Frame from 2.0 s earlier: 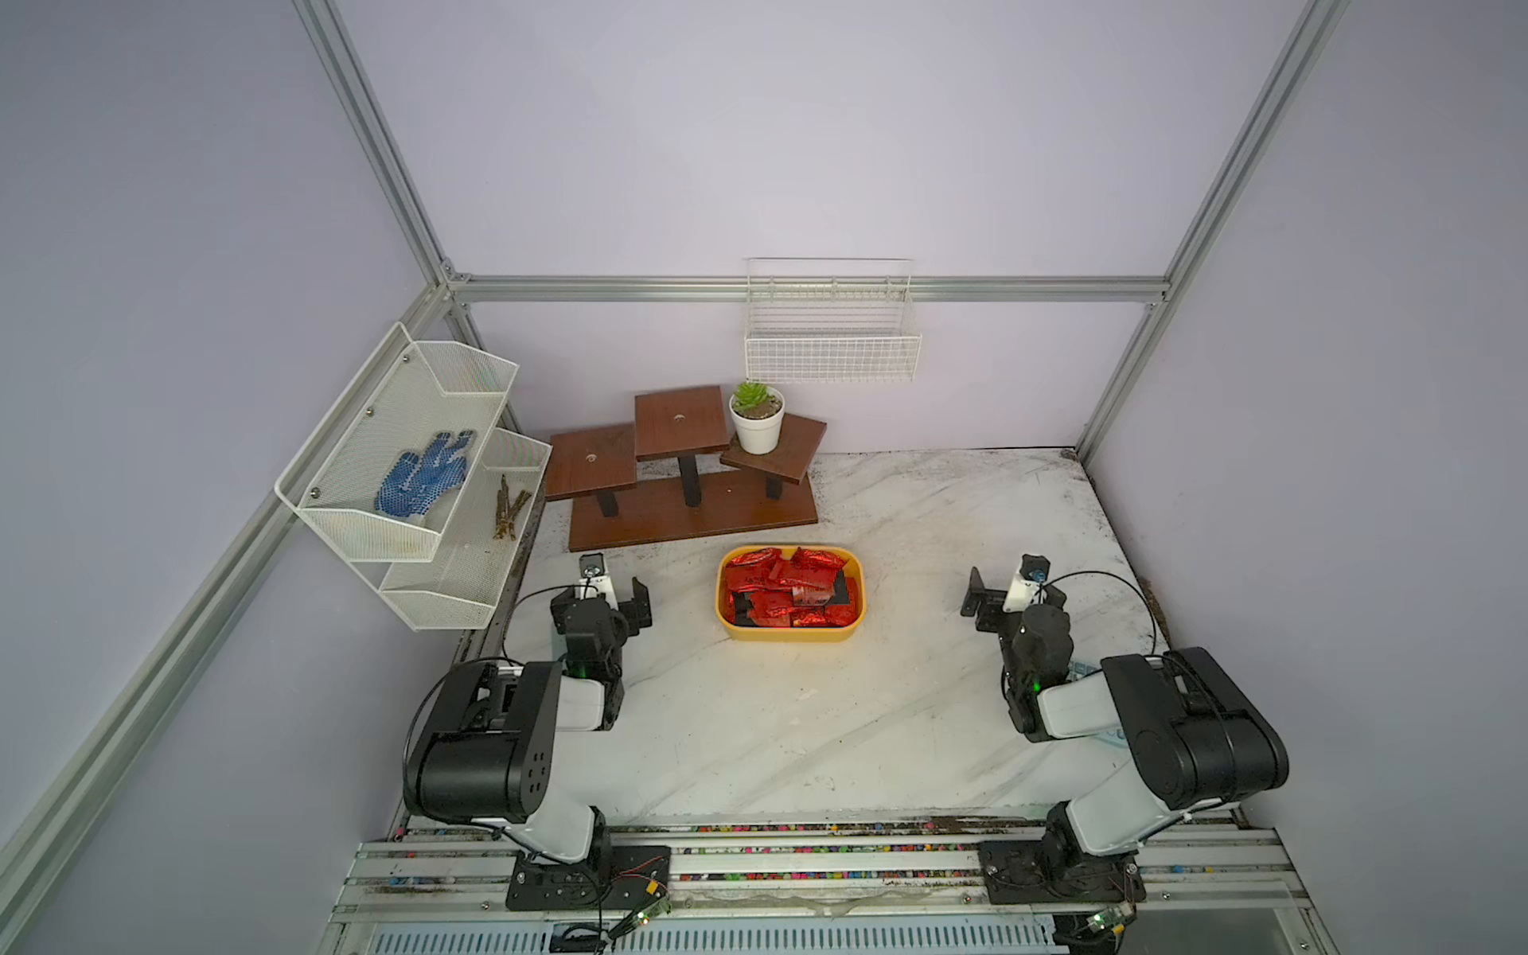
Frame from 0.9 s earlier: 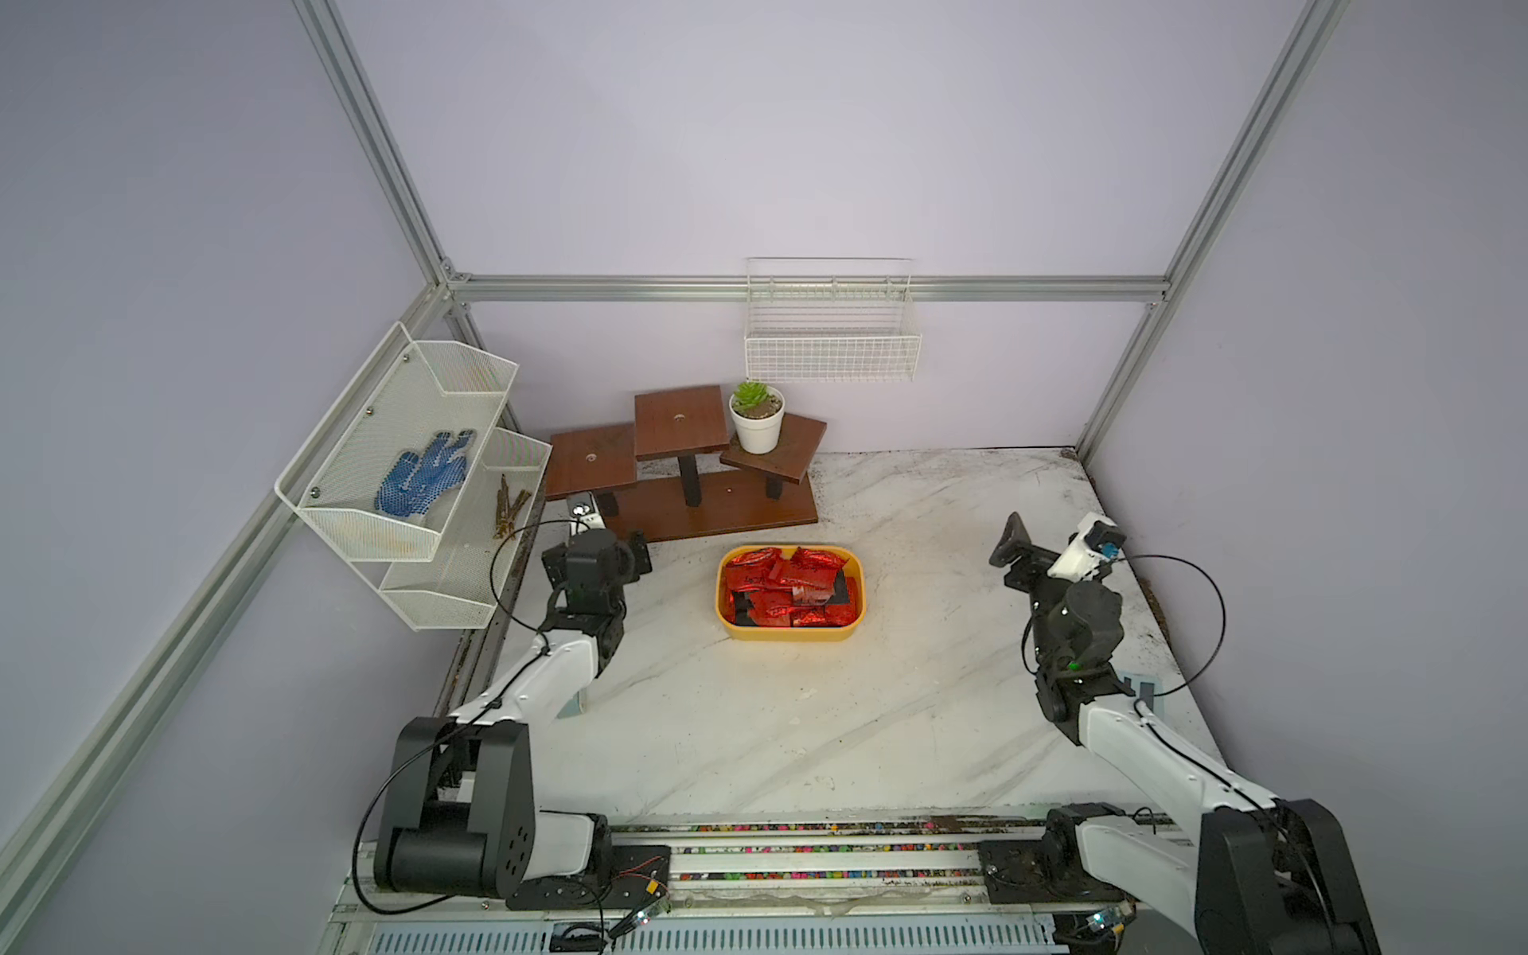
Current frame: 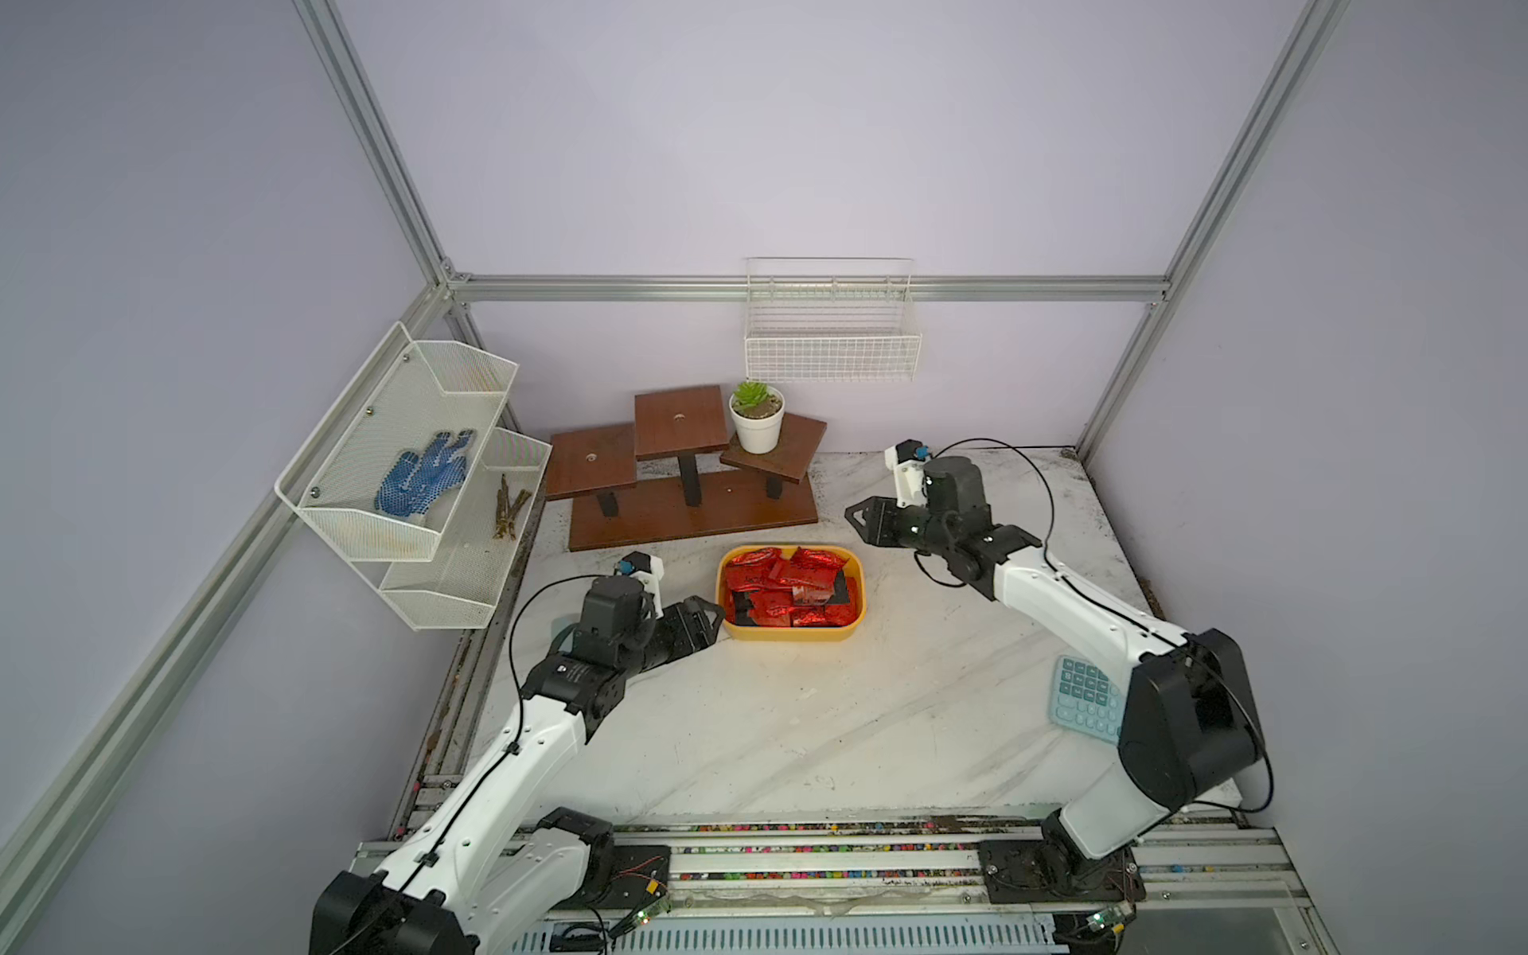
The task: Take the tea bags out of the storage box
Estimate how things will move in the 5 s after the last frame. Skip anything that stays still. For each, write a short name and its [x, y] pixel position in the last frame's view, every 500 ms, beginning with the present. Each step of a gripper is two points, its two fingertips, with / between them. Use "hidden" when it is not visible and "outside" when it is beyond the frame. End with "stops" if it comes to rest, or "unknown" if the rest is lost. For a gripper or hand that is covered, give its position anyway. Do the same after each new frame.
red tea bag: [817, 566] [817, 566] [817, 566] [817, 566] [817, 566] [819, 554] [842, 537] [888, 535] [899, 535] stops
robot's left gripper: [686, 627]/[722, 611] [693, 636]/[728, 621] [696, 636]/[731, 621] [697, 636]/[732, 621] [698, 638]/[732, 622] [698, 637]/[732, 621] [707, 621]/[740, 605] [727, 622]/[760, 609] [722, 625]/[757, 612] [718, 626]/[754, 612] [710, 616]/[749, 602]
robot's right gripper: [846, 513]/[863, 515] [815, 554]/[838, 543] [807, 552]/[831, 536] [800, 567]/[825, 548] [807, 558]/[814, 553] [813, 554]/[815, 553] [846, 524]/[849, 523] [907, 515]/[908, 516] [891, 516]/[896, 519] [914, 507]/[933, 516] [885, 508]/[904, 512]

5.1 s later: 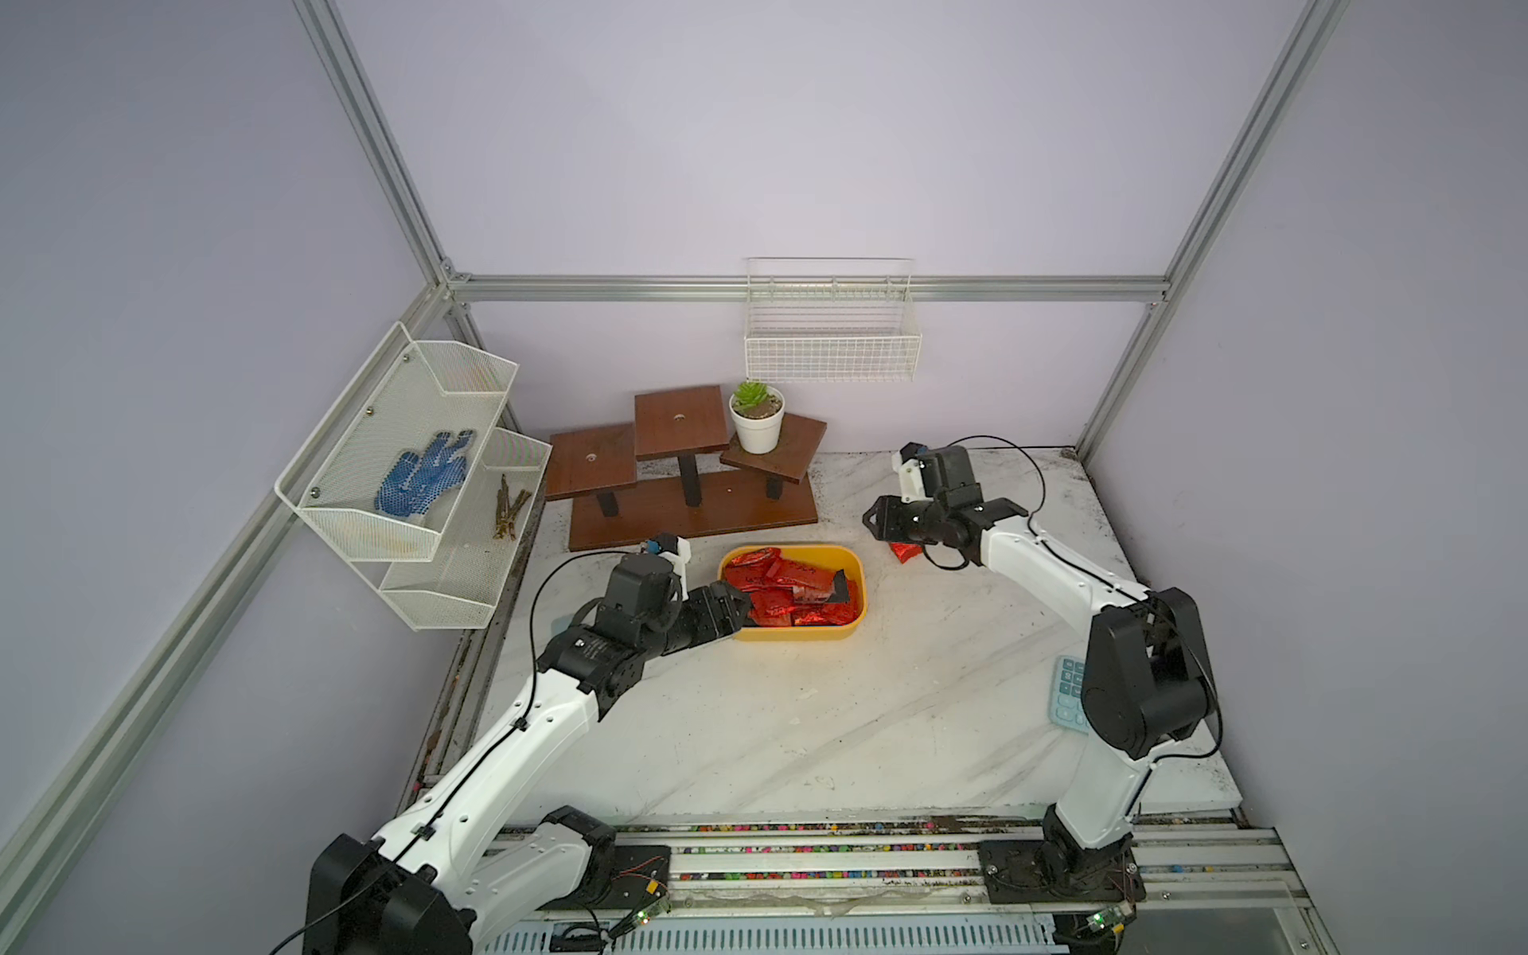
robot's left gripper: [709, 614]/[749, 600] [672, 618]/[710, 597] [670, 630]/[705, 608] [674, 630]/[708, 608] stops
robot's right gripper: [866, 518]/[884, 520] [787, 540]/[805, 538] [776, 578]/[793, 566] [788, 593]/[803, 580] [796, 578]/[797, 577] [798, 575]/[800, 574] [796, 581]/[816, 566] [771, 571]/[797, 553] [766, 573]/[792, 555] [784, 576]/[806, 561] [798, 567]/[800, 566]

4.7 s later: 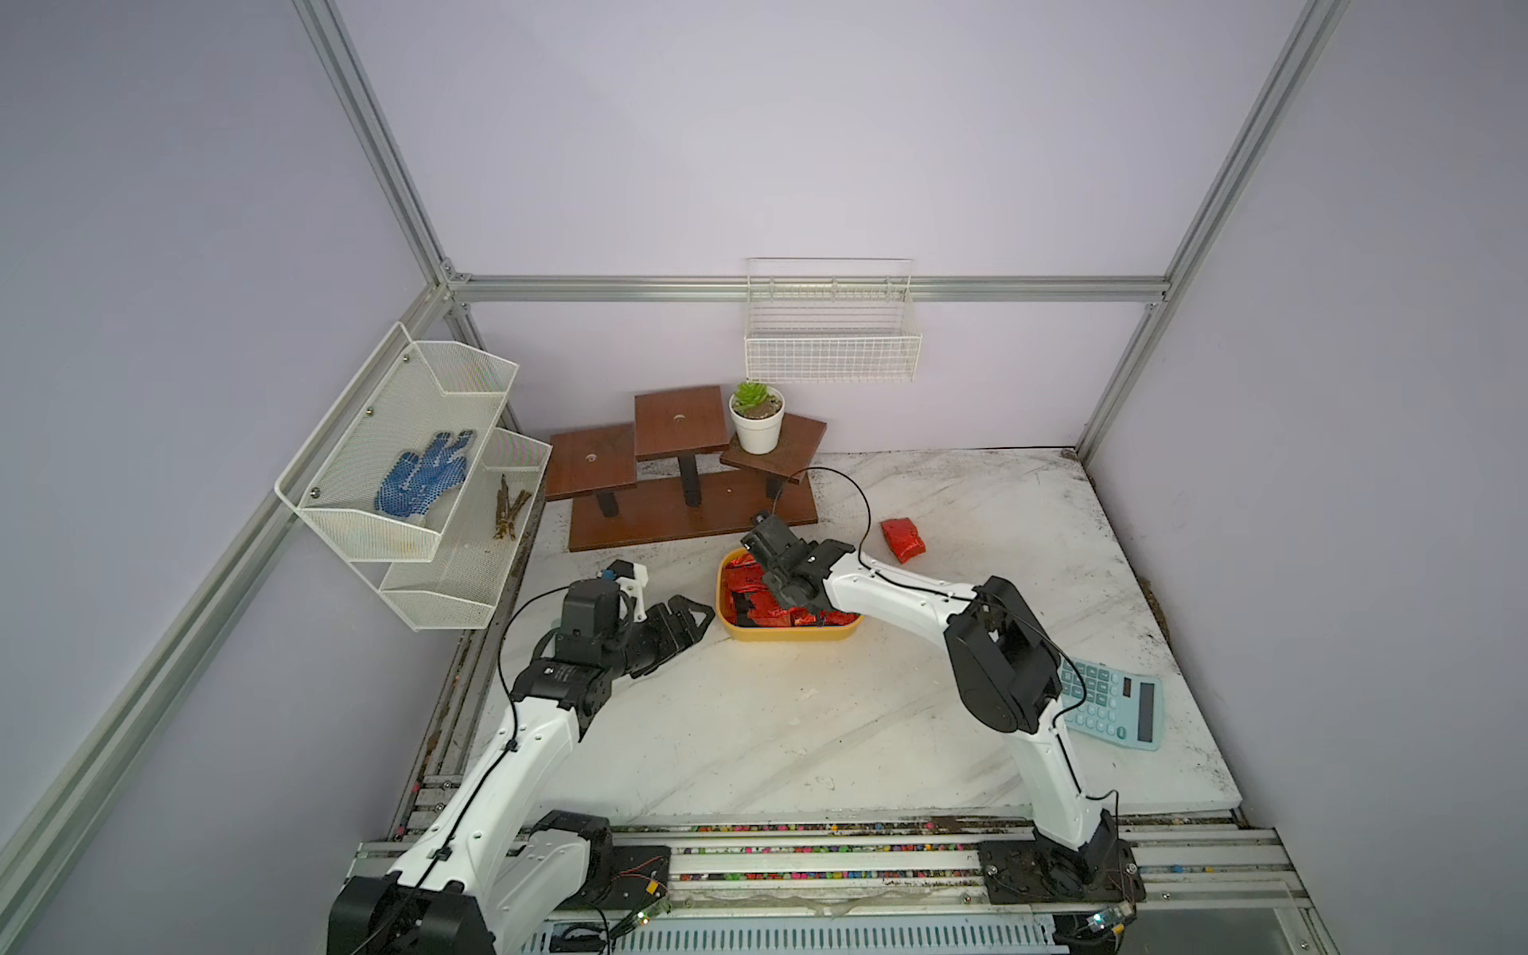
red tea bag: hidden hidden [795, 552] [876, 540] [941, 530] stops
robot's left gripper: [681, 634]/[712, 612] [681, 635]/[712, 612] [704, 624]/[736, 606] [721, 620]/[754, 604] [723, 621]/[756, 605] [724, 623]/[757, 605] [723, 629]/[757, 612] [738, 613]/[775, 601] [766, 579]/[800, 575] [785, 592]/[814, 588] [792, 594]/[821, 591]
robot's right gripper: [793, 573]/[805, 564] [800, 567]/[802, 566] [809, 524]/[811, 523] [931, 519]/[933, 519] [931, 504]/[933, 505] [941, 504]/[943, 505] [922, 505]/[941, 514] [902, 486]/[918, 493] [894, 545]/[906, 549] [903, 588]/[916, 591] [903, 600]/[915, 603]

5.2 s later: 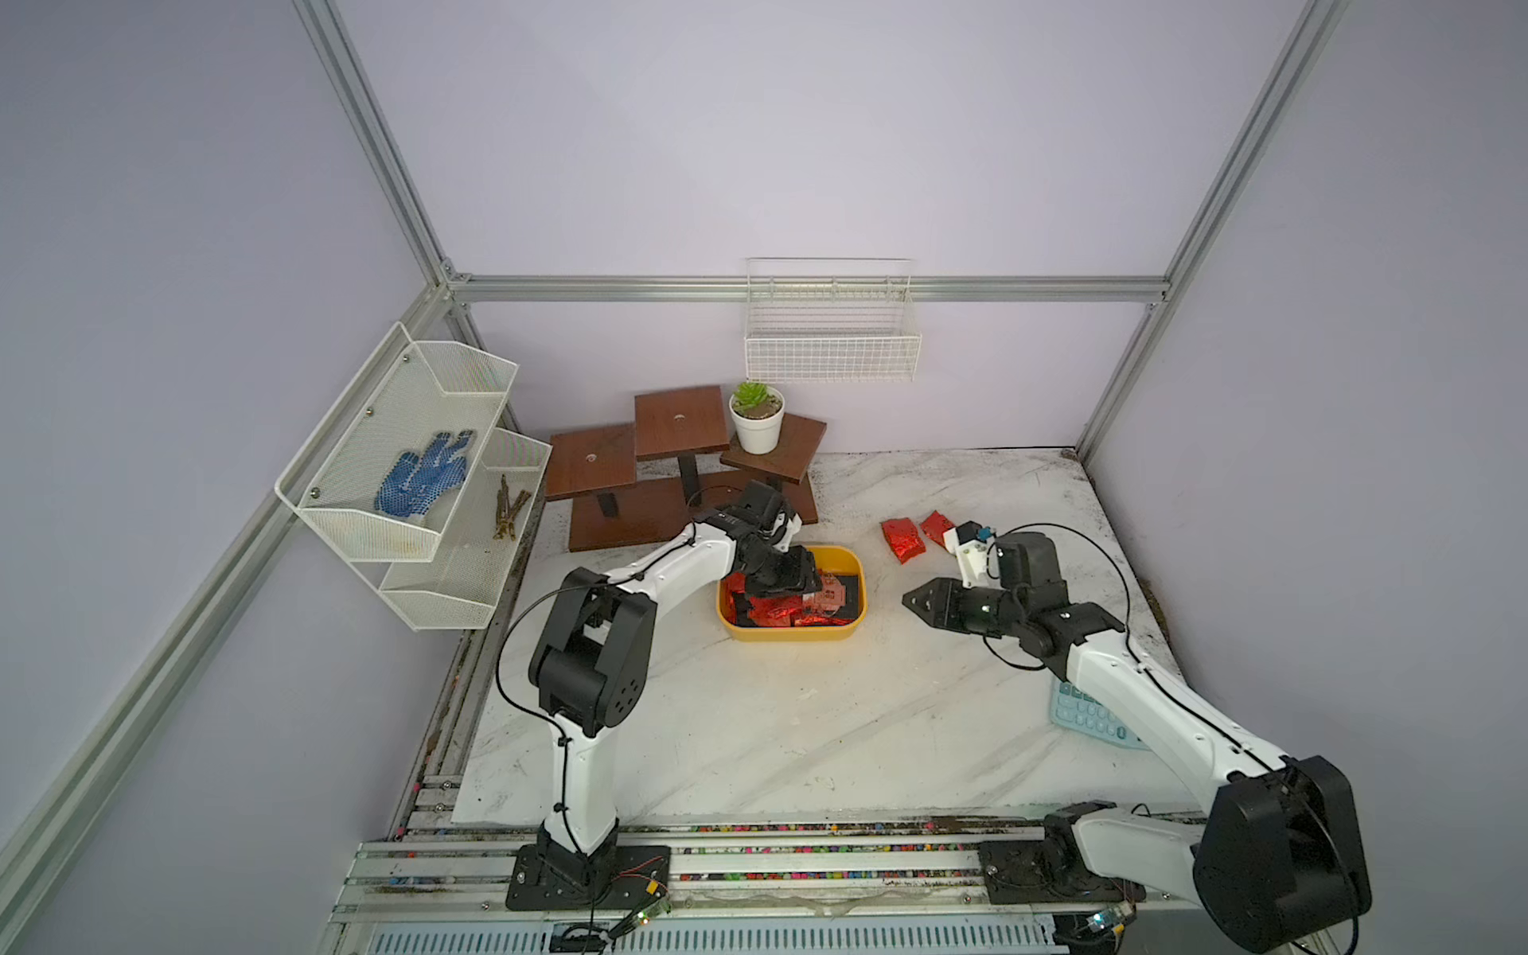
black and red tea bag: [831, 594] [831, 594] [831, 594] [831, 594] [855, 555] [882, 549] [906, 571] [927, 590] stops
robot's left gripper: [794, 591]/[823, 587] [803, 590]/[828, 585] [814, 587]/[824, 585] [817, 591]/[818, 590] [821, 554]/[823, 554] [896, 549]/[897, 549] [916, 593]/[917, 593] [918, 575]/[919, 575] [906, 562]/[931, 563] [877, 537]/[905, 541] [746, 584]/[779, 580]
robot's right gripper: [903, 600]/[915, 603] [903, 600]/[915, 603] [903, 600]/[915, 602] [905, 598]/[916, 601] [937, 560]/[950, 562] [987, 539]/[1003, 541] [977, 557]/[992, 560] [975, 564]/[990, 567] [973, 570]/[990, 573] [950, 572]/[967, 576] [858, 574]/[876, 575]

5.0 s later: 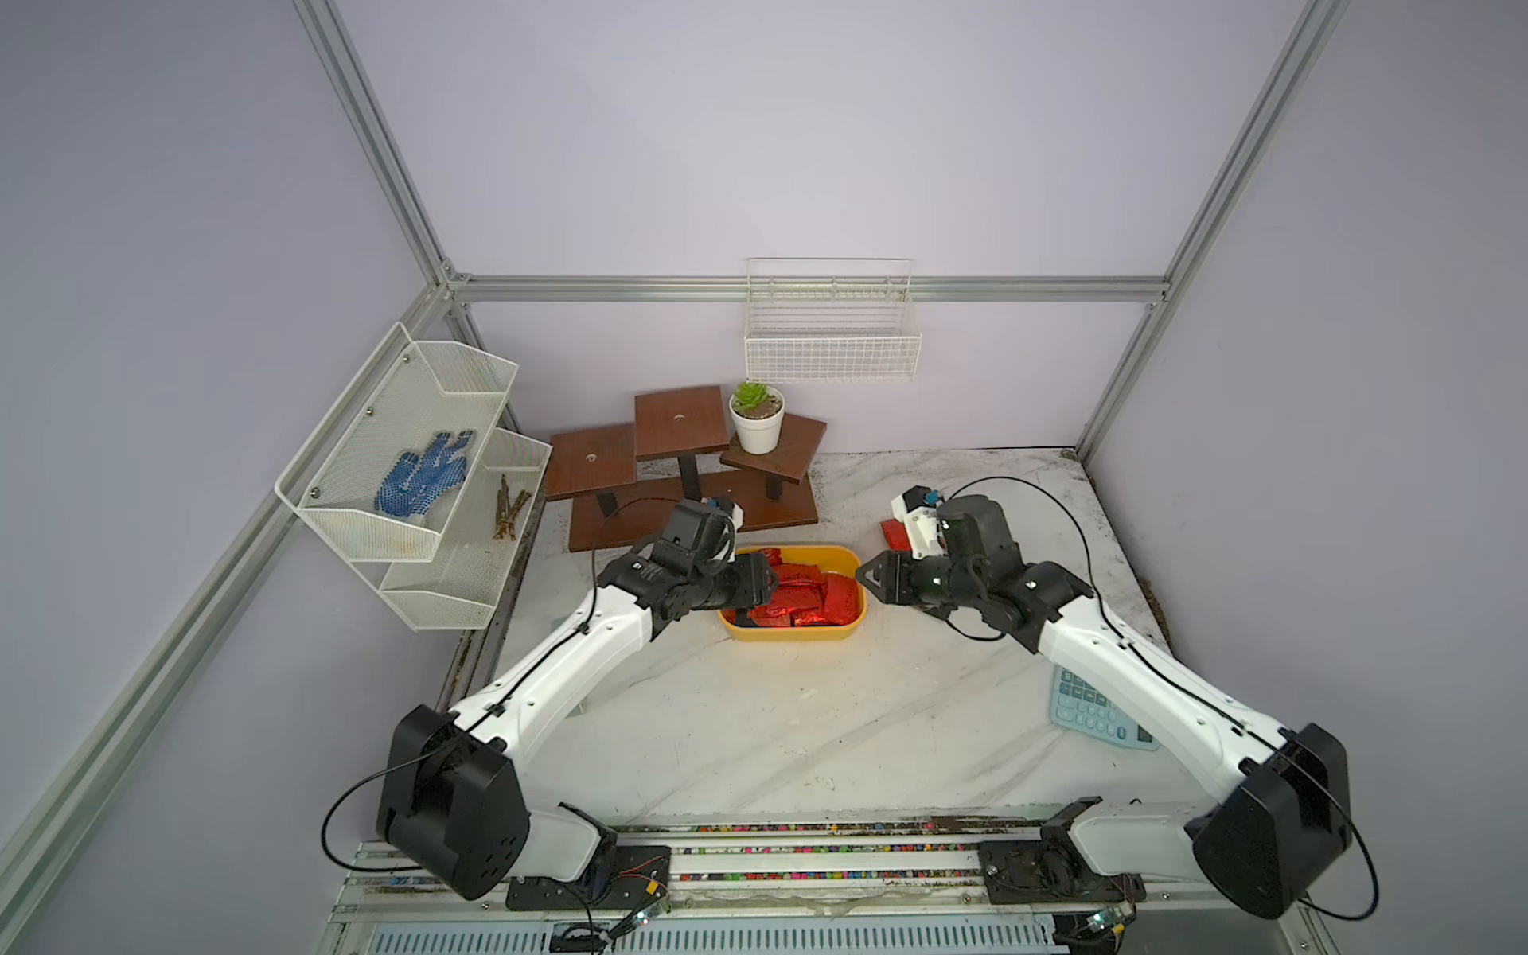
red tea bag: [783, 602] [783, 602] [783, 602] [783, 602] [783, 602] [779, 595] [774, 589] [837, 536] [925, 525] [968, 528] [980, 527]
robot's left gripper: [746, 584]/[779, 580] [668, 633]/[702, 618] [666, 654]/[699, 636] [673, 653]/[705, 636] [675, 654]/[707, 636] [676, 654]/[708, 636] [677, 654]/[709, 635] [687, 642]/[717, 625] [729, 630]/[760, 618] [743, 620]/[773, 610] [743, 620]/[773, 609]
robot's right gripper: [858, 574]/[876, 575] [777, 555]/[796, 551] [774, 609]/[788, 597] [785, 611]/[798, 598] [780, 620]/[794, 605] [784, 599]/[786, 597] [782, 597]/[783, 596] [824, 555]/[826, 554] [952, 525]/[954, 525] [981, 510]/[983, 510] [975, 521]/[987, 522]

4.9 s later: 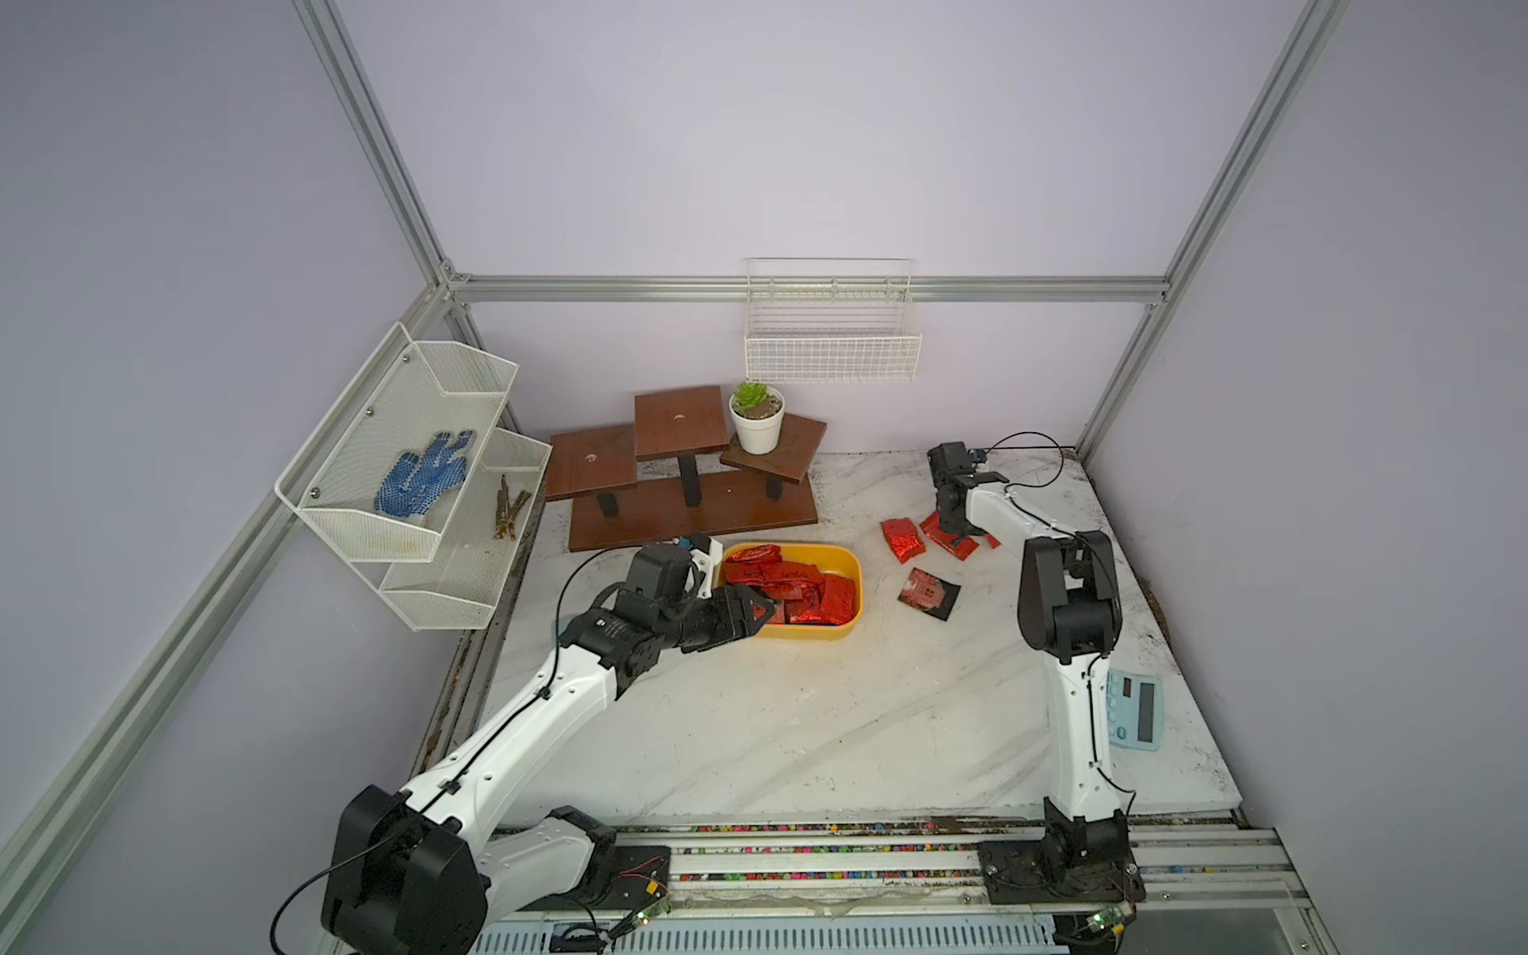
dark red tea bag: [793, 578] [793, 578] [793, 578] [793, 578] [793, 578] [793, 578] [793, 578] [795, 571] [837, 551] hidden hidden
robot's left gripper: [743, 620]/[773, 609] [736, 625]/[768, 614] [717, 610]/[749, 597] [680, 602]/[710, 583] [685, 597]/[712, 579] [686, 600]/[713, 582] [686, 608]/[714, 588] [686, 605]/[713, 587] [723, 610]/[751, 597] [741, 603]/[770, 592] [741, 607]/[770, 596]
robot's right gripper: [981, 521]/[984, 521] [975, 519]/[994, 522] [889, 523]/[910, 521] [803, 572]/[819, 560] [791, 598]/[805, 585] [788, 587]/[801, 574] [796, 578]/[797, 577] [800, 569]/[802, 568] [822, 560]/[824, 559] [945, 551]/[946, 551] [983, 591]/[984, 592]

